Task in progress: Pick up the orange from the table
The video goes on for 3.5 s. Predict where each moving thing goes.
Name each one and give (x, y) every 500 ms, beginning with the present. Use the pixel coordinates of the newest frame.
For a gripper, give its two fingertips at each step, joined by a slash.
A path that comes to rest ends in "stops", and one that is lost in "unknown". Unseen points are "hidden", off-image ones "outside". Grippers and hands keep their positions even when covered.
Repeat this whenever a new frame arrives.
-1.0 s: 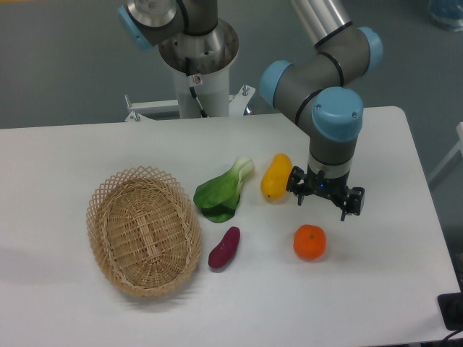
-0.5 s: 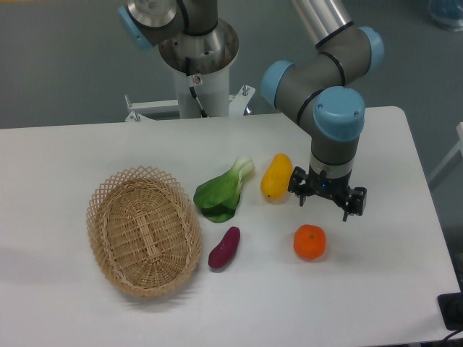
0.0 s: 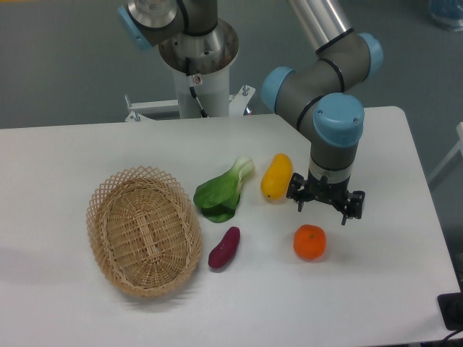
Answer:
orange fruit: (310, 242) (310, 242) (310, 242) (310, 242) (311, 240) (312, 238) (322, 226) (343, 221)
gripper: (342, 220)/(303, 208) (337, 223)/(298, 211) (338, 234)/(298, 224) (334, 245)/(296, 234) (325, 248)/(289, 237) (325, 246)/(296, 237) (337, 230)/(306, 220) (362, 225)/(330, 214)

